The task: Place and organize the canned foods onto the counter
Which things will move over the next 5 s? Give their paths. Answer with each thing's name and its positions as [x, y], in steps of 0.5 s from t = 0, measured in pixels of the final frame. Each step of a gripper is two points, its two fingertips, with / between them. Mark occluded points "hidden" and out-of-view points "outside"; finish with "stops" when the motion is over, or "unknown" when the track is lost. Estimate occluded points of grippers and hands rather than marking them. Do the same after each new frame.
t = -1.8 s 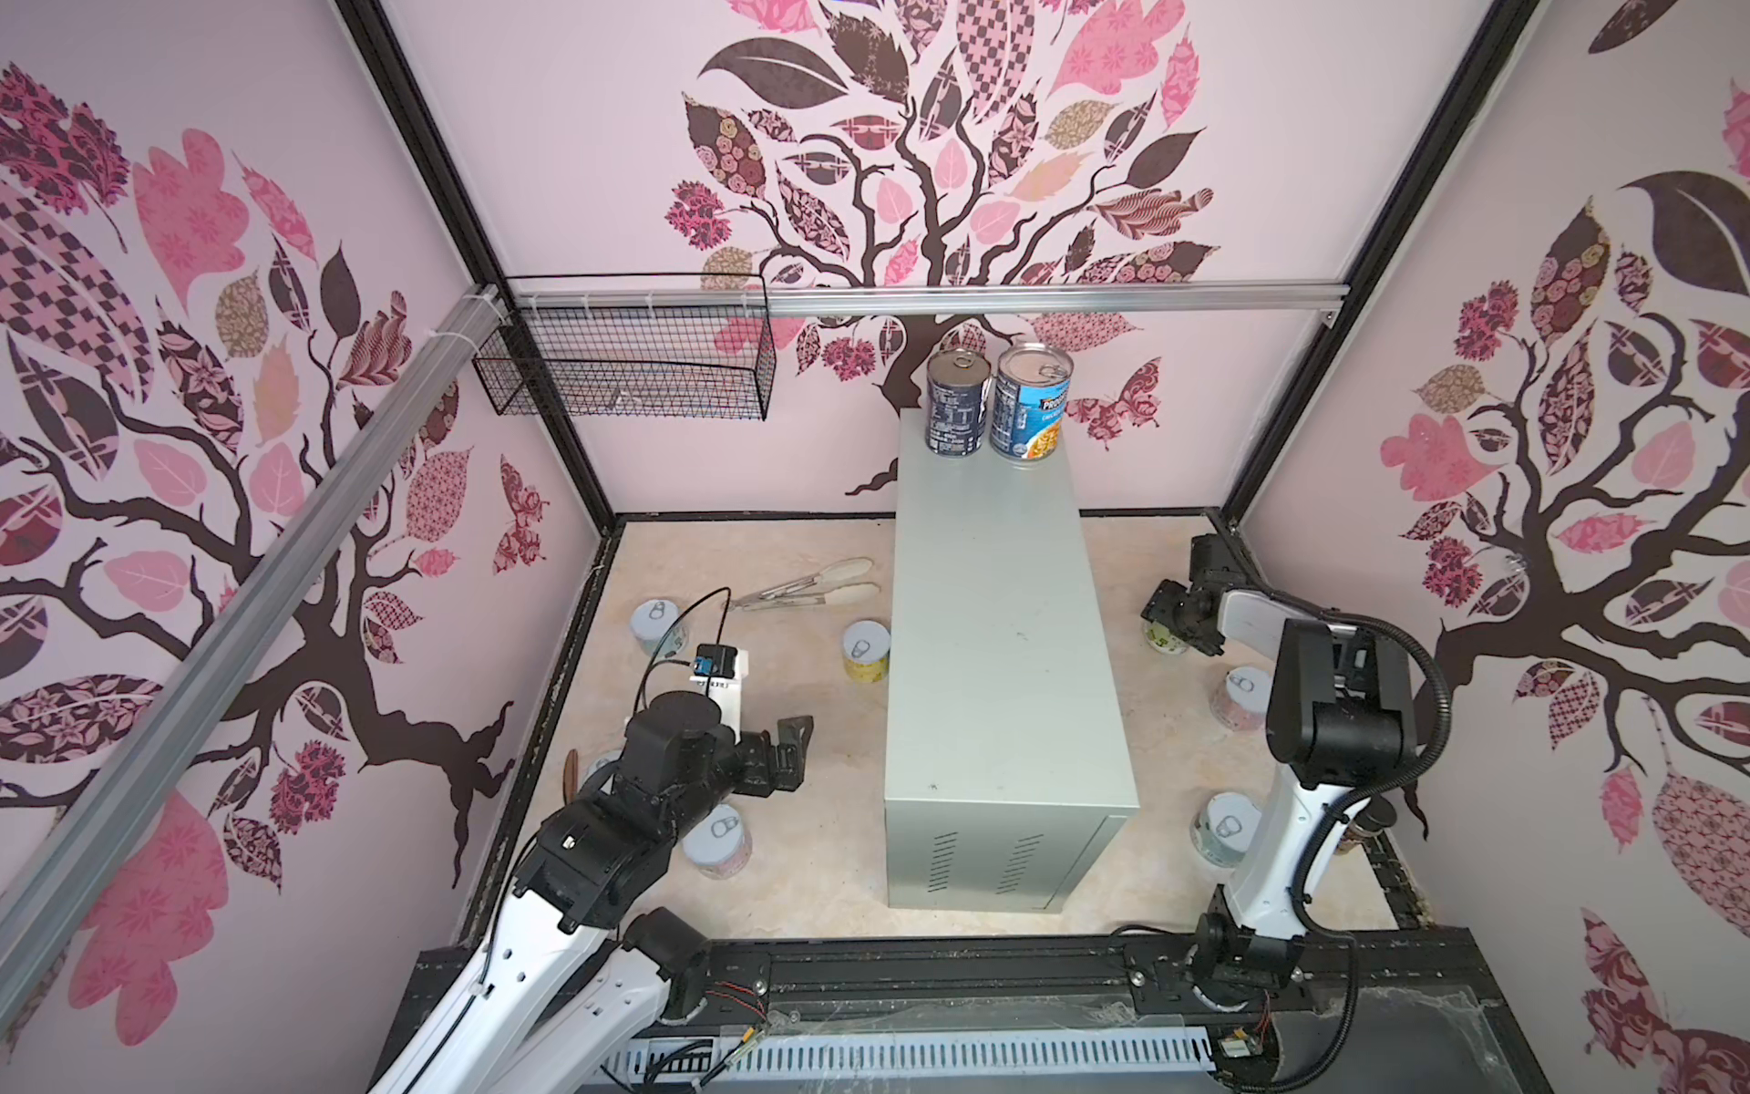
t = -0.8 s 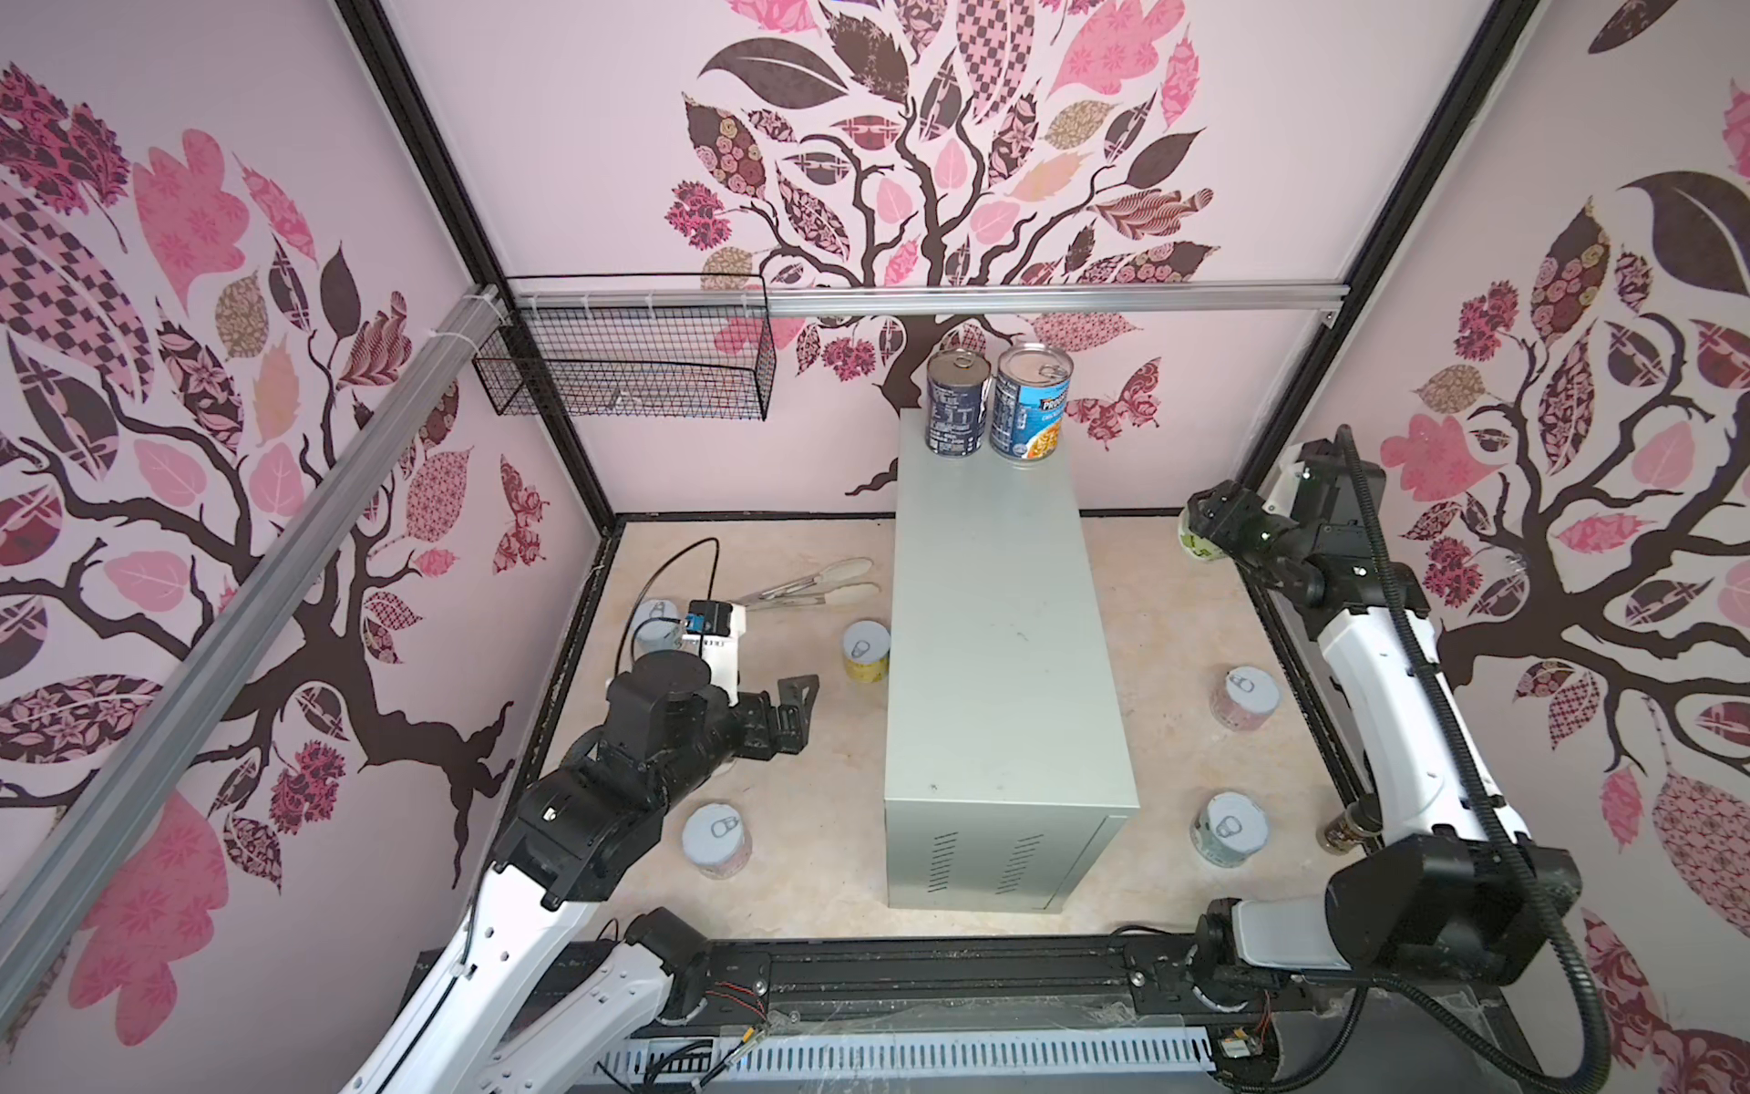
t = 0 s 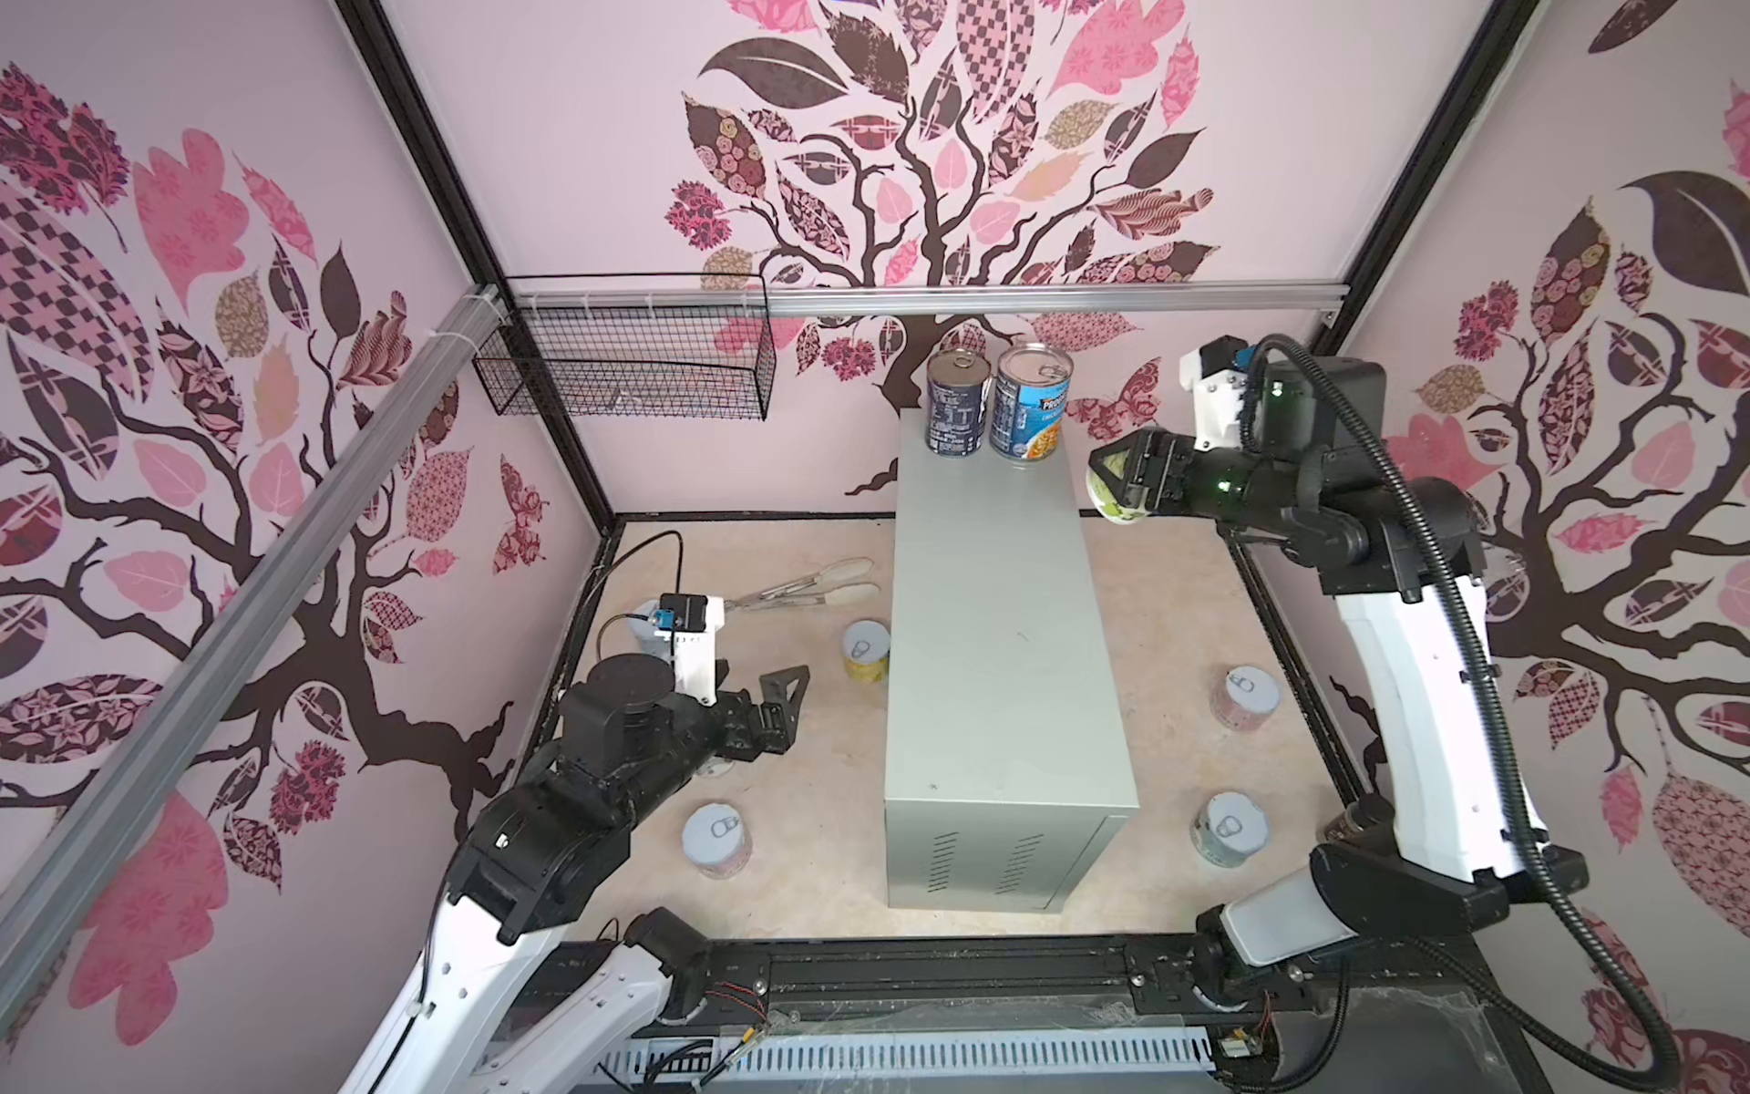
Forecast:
small green-label can: [1118, 481] [1084, 490] [1049, 498] [1028, 505] [1034, 504] [1036, 503] [1036, 503] [1036, 502] [1035, 493] [1032, 477] [1028, 468]
left gripper: [807, 667]/[744, 689] [803, 680]/[734, 691] [798, 692]/[723, 693] [796, 700]/[716, 695] [794, 697]/[713, 691] [791, 689]/[709, 682] [799, 681]/[718, 675] [809, 676]/[730, 672] [814, 677]/[736, 671] [821, 681]/[745, 676] [827, 686]/[754, 681]
right gripper: [1121, 506]/[1091, 459] [1079, 513]/[1057, 468] [1037, 520]/[1023, 476] [1008, 525]/[998, 483] [1011, 530]/[1000, 486] [1069, 560]/[1049, 511] [1080, 592]/[1059, 542] [1057, 598]/[1040, 550] [1045, 578]/[1032, 531] [1040, 561]/[1030, 514] [1035, 555]/[1026, 506]

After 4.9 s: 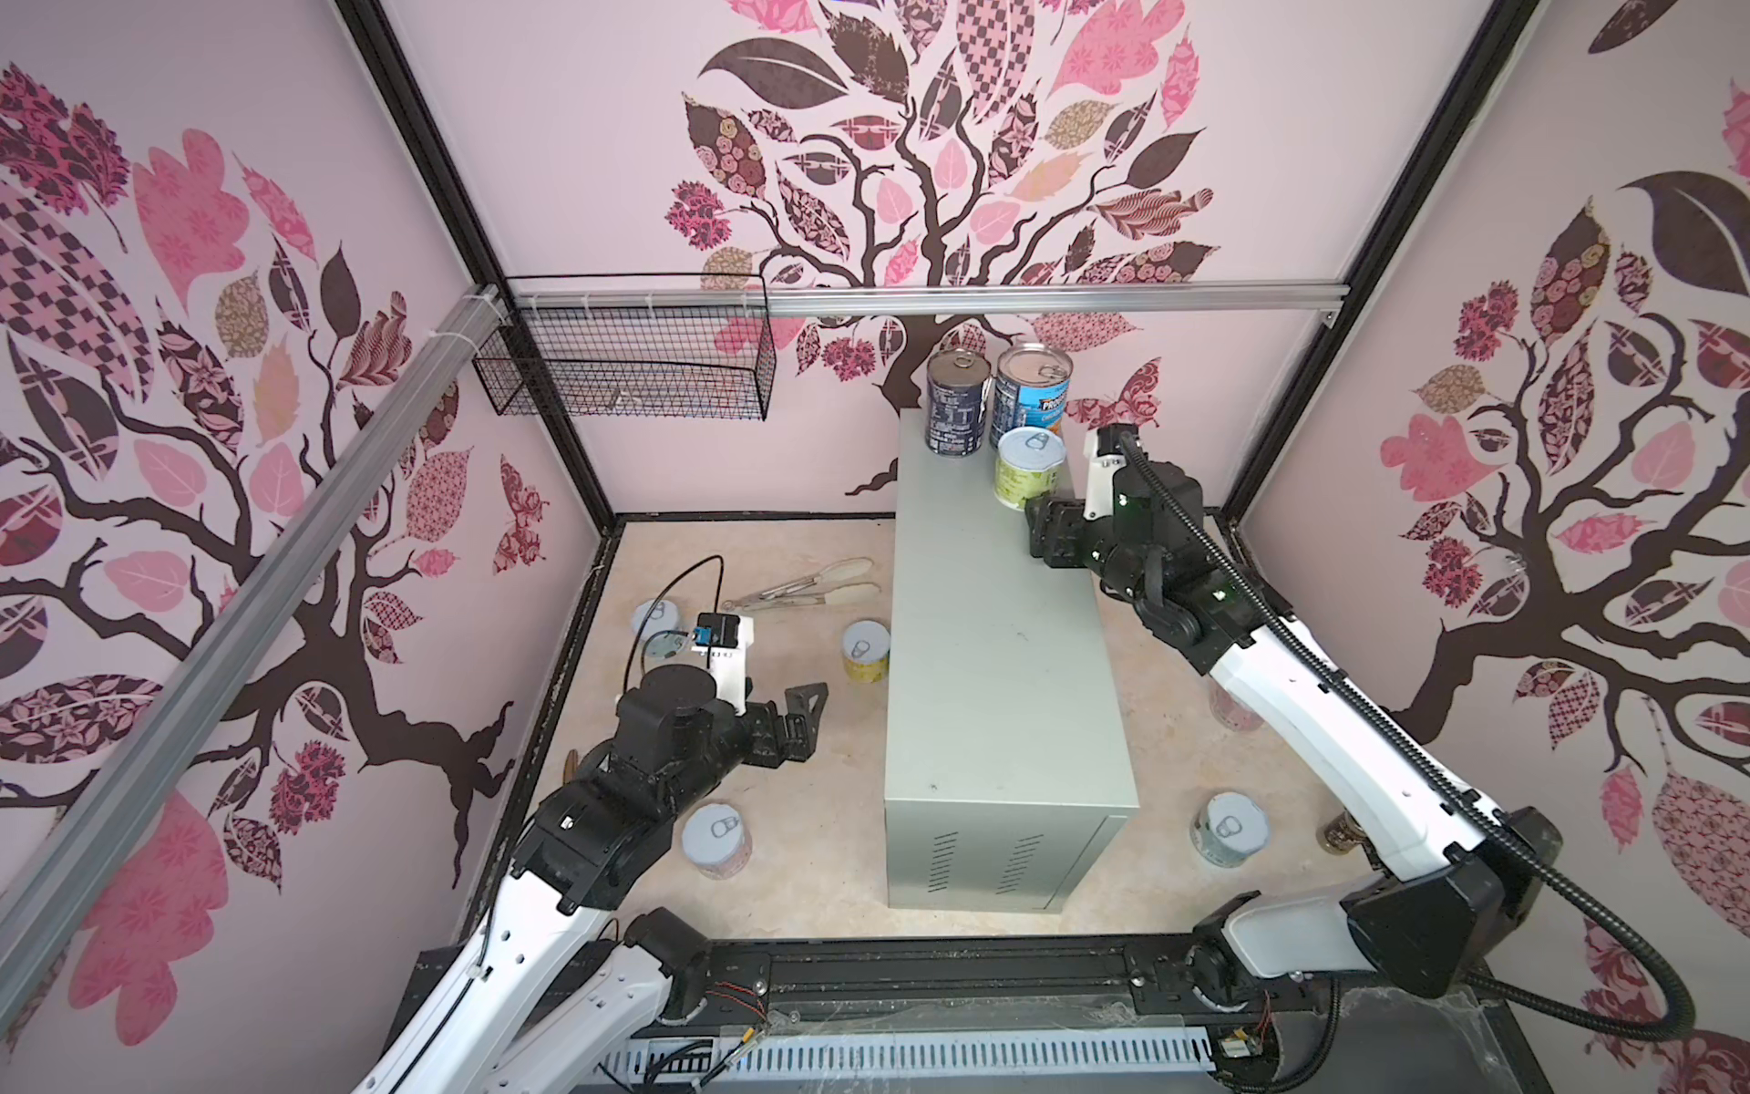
left gripper: [826, 686]/[752, 681] [830, 686]/[759, 681] [841, 679]/[782, 671] [865, 653]/[820, 645] [878, 651]/[835, 637] [881, 648]/[840, 631] [886, 645]/[845, 626] [888, 645]/[848, 626] [866, 648]/[837, 624] stops
right gripper: [1036, 552]/[1028, 503] [1033, 562]/[1021, 513] [1067, 605]/[1051, 544] [1136, 679]/[1122, 611] [1138, 714]/[1127, 653] [1124, 737]/[1113, 682] stops

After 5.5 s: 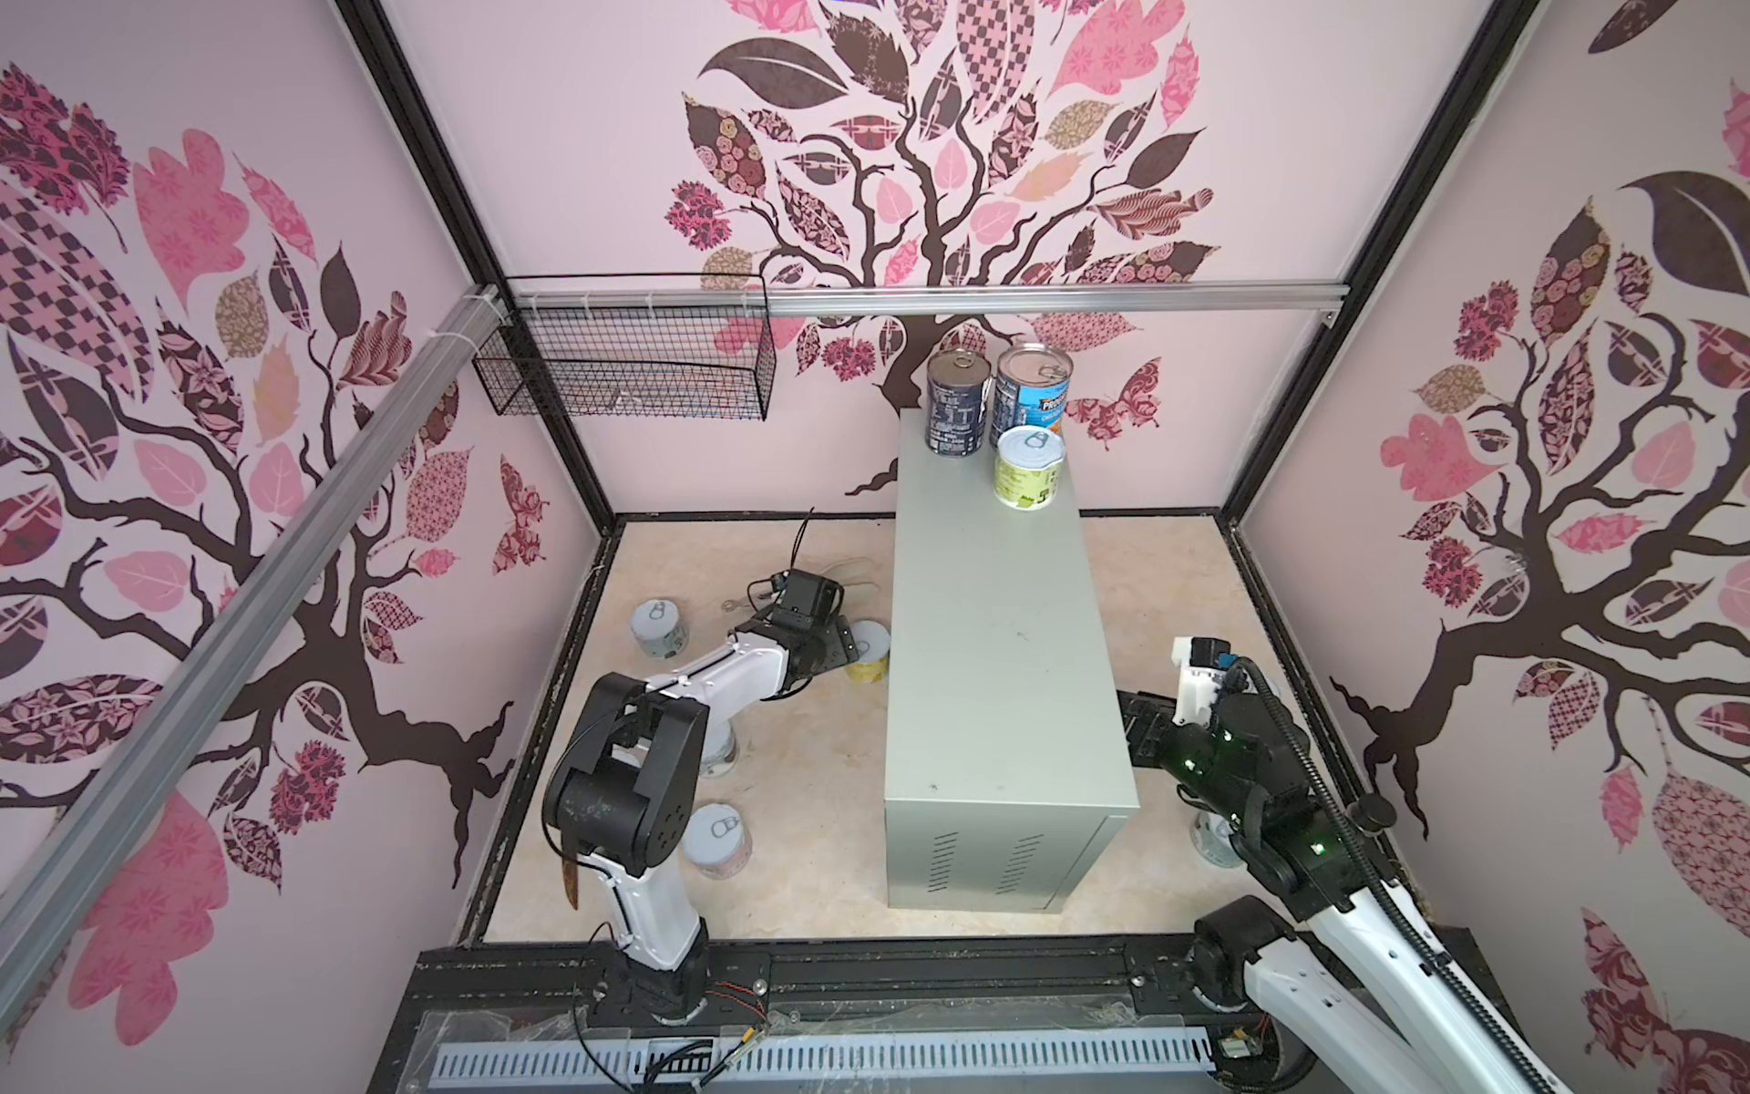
small yellow-label can: [867, 651] [846, 651] [829, 654] [832, 654] [835, 654] hidden hidden hidden hidden [825, 627] [802, 606]
left gripper: [856, 654]/[834, 626] [840, 654]/[820, 627] [834, 654]/[810, 630] [858, 654]/[815, 632] [866, 656]/[817, 636] [870, 658]/[818, 639] [871, 660]/[818, 641] [871, 659]/[816, 640] [867, 650]/[812, 633] [856, 627]/[800, 614] [836, 603]/[774, 596]

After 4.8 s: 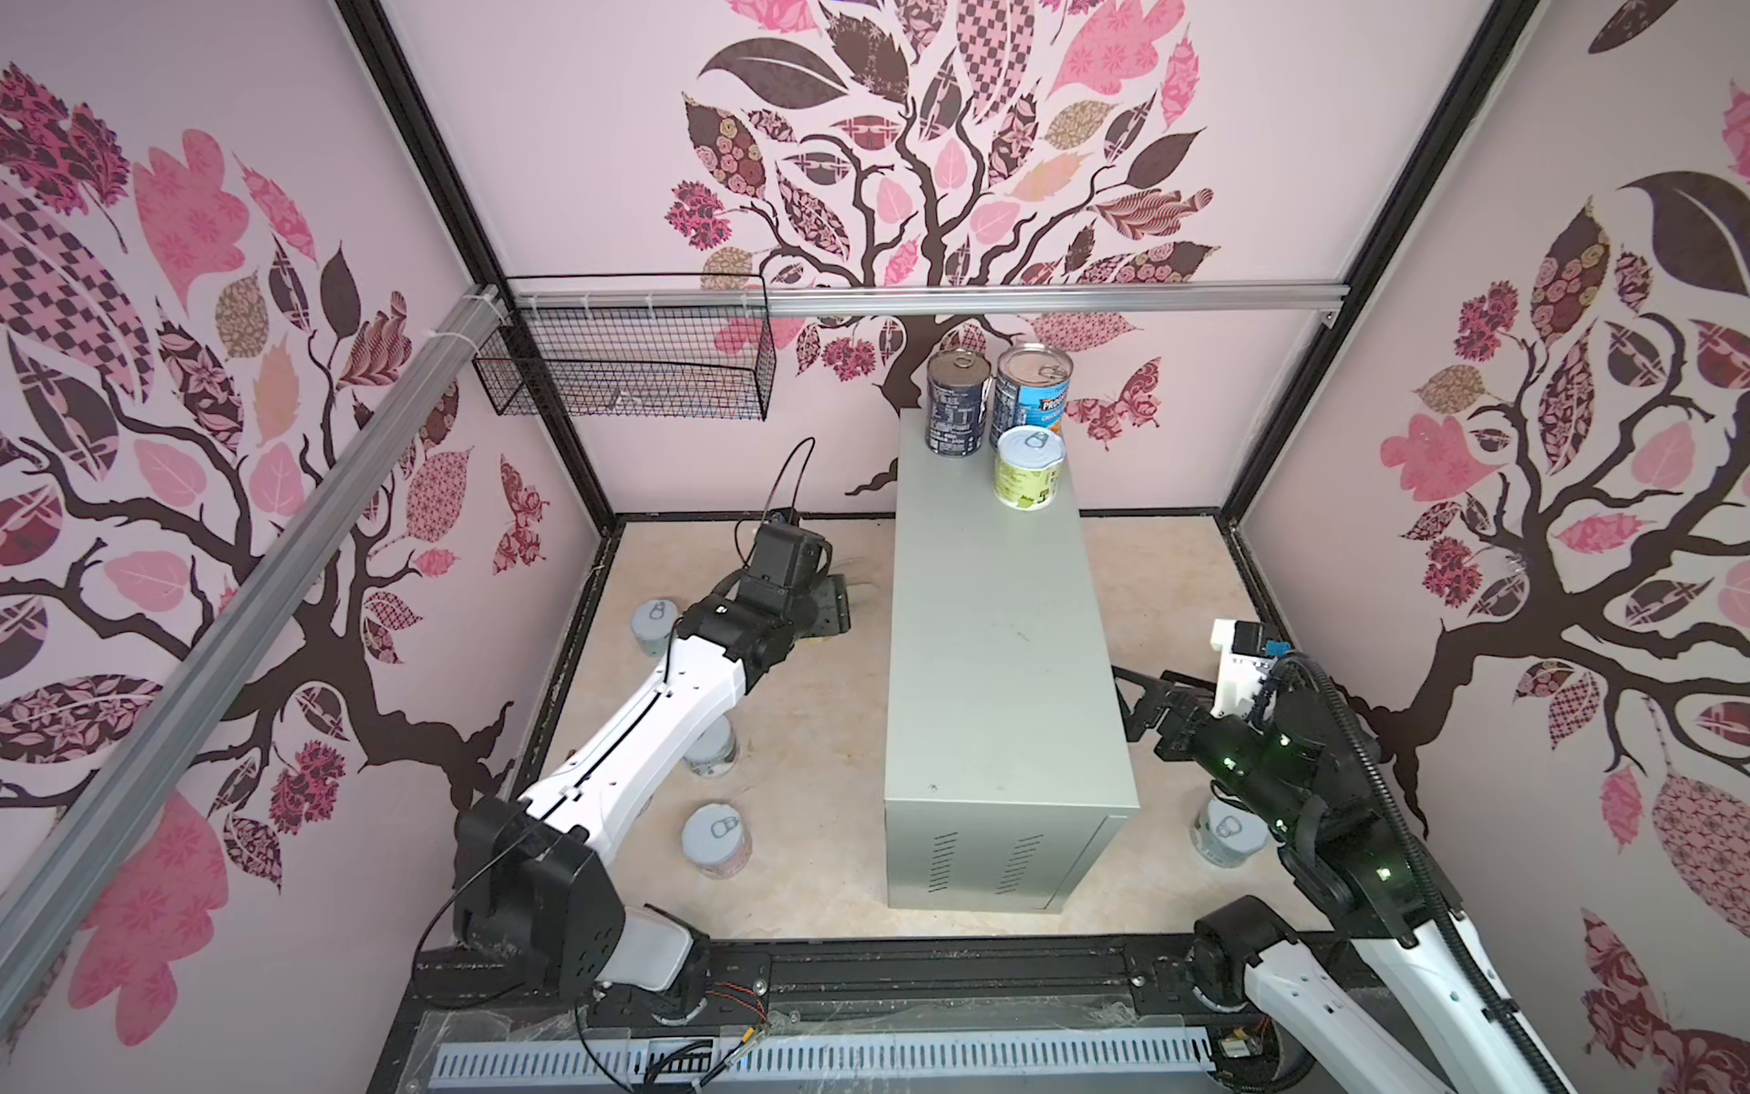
small yellow-label can: [812, 599] [787, 615] [827, 590] [886, 574] [946, 585] [949, 593] [951, 589] [951, 588] [954, 585] [956, 577] [954, 554]
left gripper: [845, 599]/[785, 591] [823, 610]/[757, 604] [866, 596]/[795, 577] [930, 588]/[853, 561] [993, 593]/[913, 566] [1025, 588]/[930, 552] [973, 570]/[898, 539] [962, 607]/[900, 580] [990, 596]/[916, 569] [992, 586]/[918, 563] [989, 565]/[919, 541]
right gripper: [1129, 736]/[1113, 670] [1154, 728]/[1129, 654] [1149, 704]/[1124, 630] [1140, 686]/[1113, 613] [1132, 706]/[1105, 632] stops

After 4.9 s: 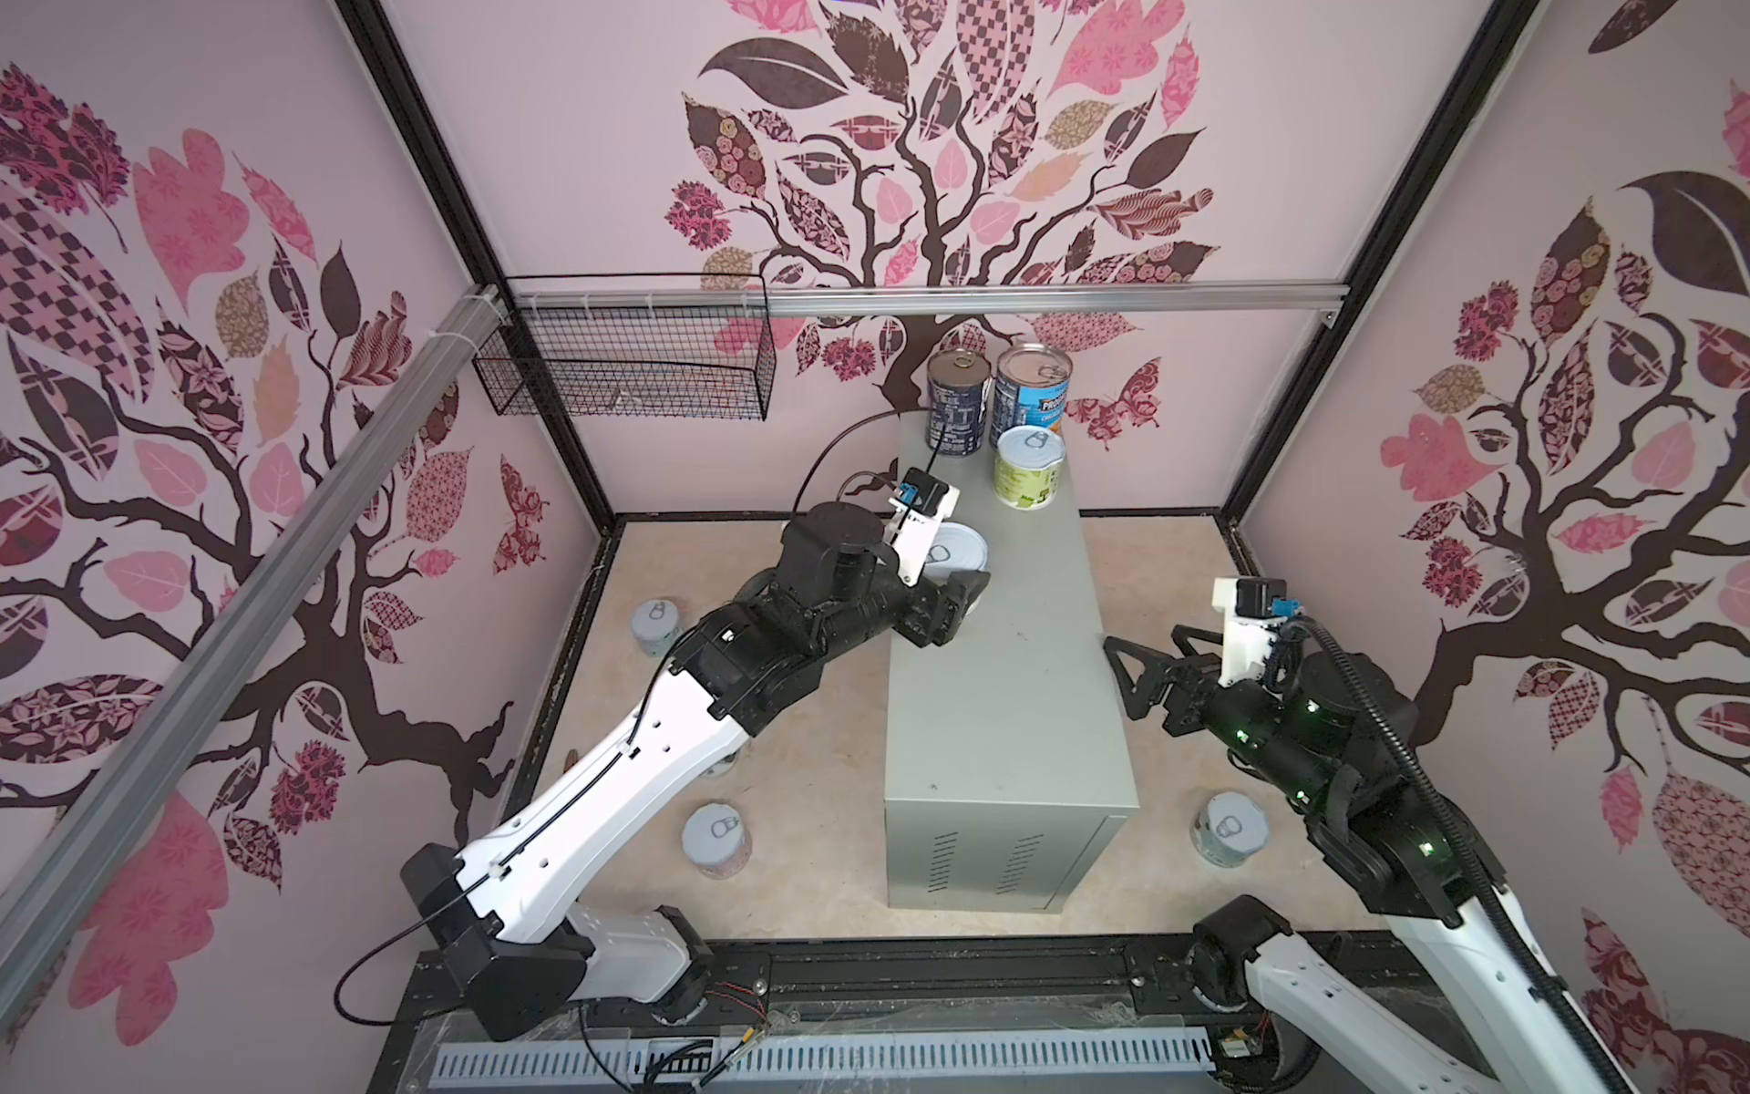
small yellow-label can: [951, 566] [962, 506] [964, 485] [964, 466] stops
left gripper: [987, 577]/[916, 552] [995, 514]/[930, 495] [995, 491]/[933, 474] [993, 471]/[934, 455] [984, 463]/[926, 451] [966, 456]/[909, 449] [948, 448]/[891, 447] [894, 498]/[831, 501] [843, 614]/[792, 615] [819, 685]/[774, 684] [825, 690]/[779, 687]
right gripper: [1135, 714]/[1105, 640] [1127, 708]/[1099, 635] [1111, 689]/[1086, 618] [1098, 672]/[1074, 604] [1100, 669]/[1077, 600] [1119, 662]/[1100, 593] [1137, 655]/[1123, 587] [1154, 670]/[1148, 607] [1144, 723]/[1136, 665] [1137, 757]/[1125, 699] [1137, 761]/[1118, 700]

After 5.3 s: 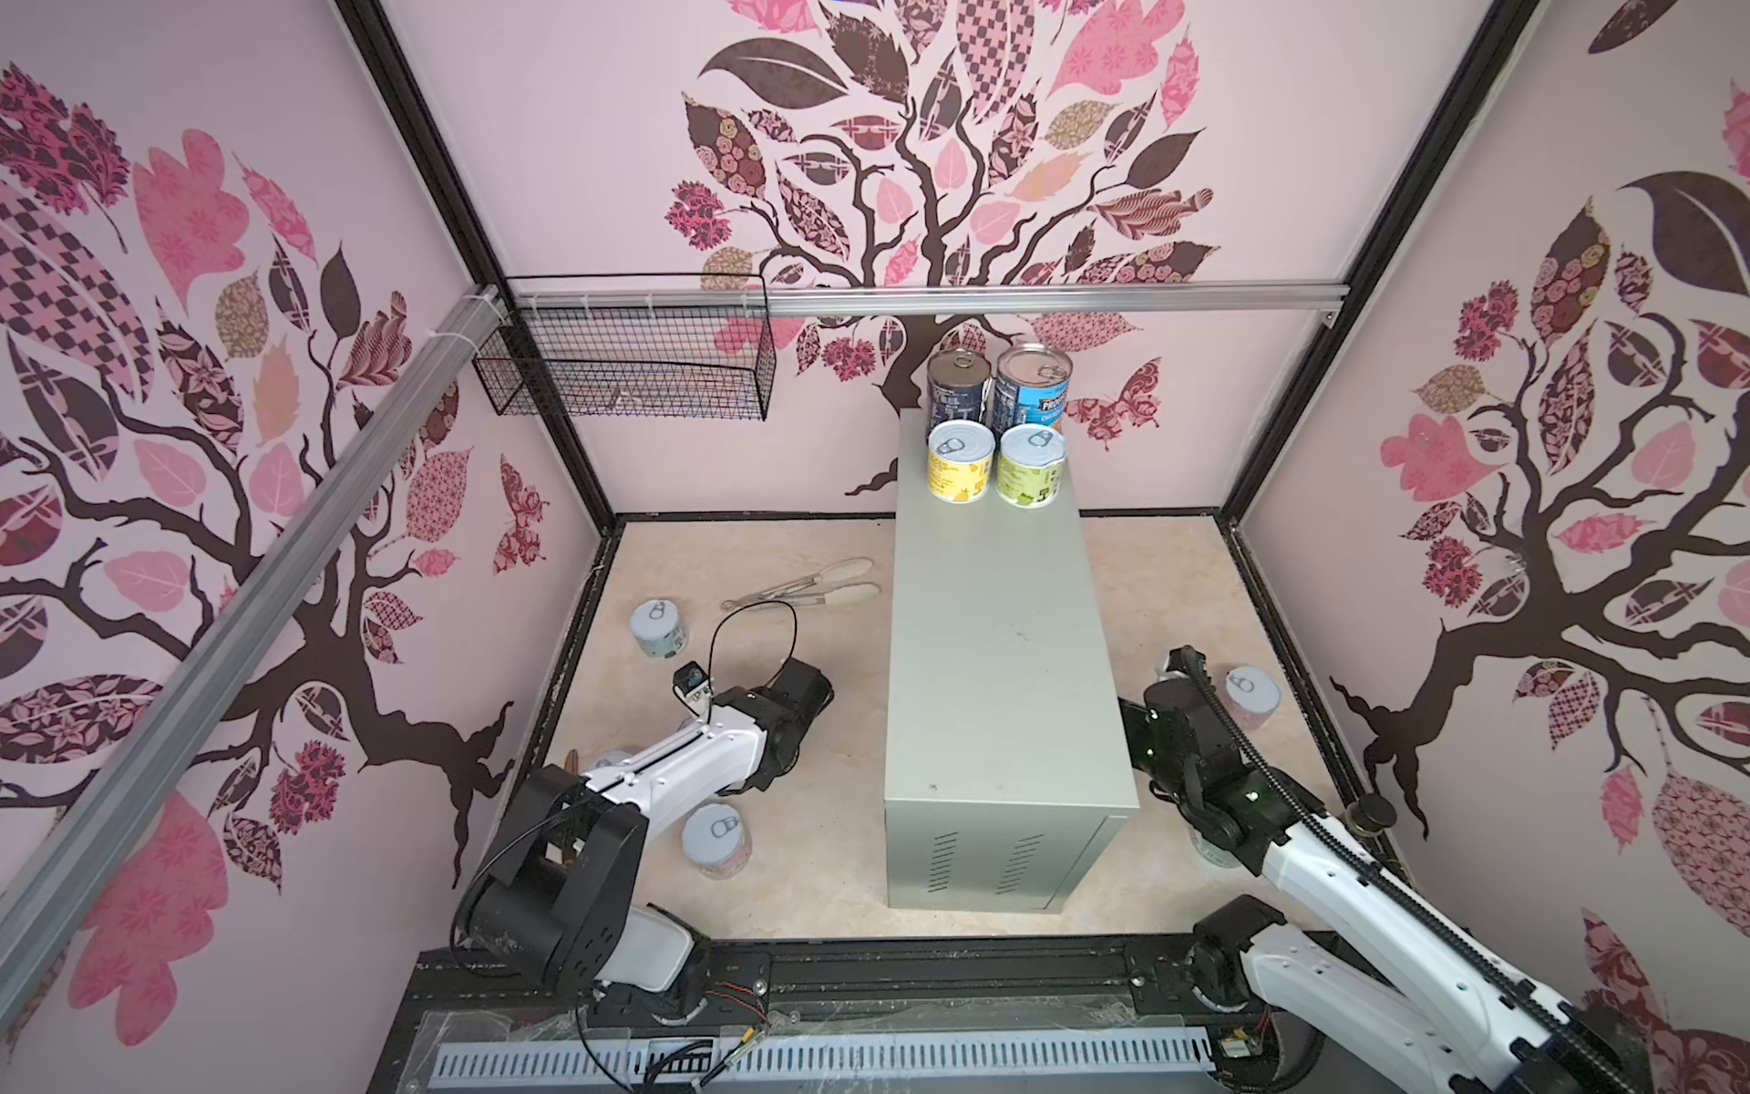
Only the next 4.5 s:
small pale can with silver lid: hidden hidden hidden hidden hidden hidden hidden hidden [769, 553] [831, 525]
left gripper: [820, 695]/[774, 692] [793, 717]/[746, 704] [766, 738]/[719, 717] [763, 740]/[716, 718] [761, 741]/[712, 719] [760, 727]/[707, 710] [759, 698]/[700, 688] [761, 630]/[694, 622] [810, 559]/[738, 545] [870, 536]/[798, 514]

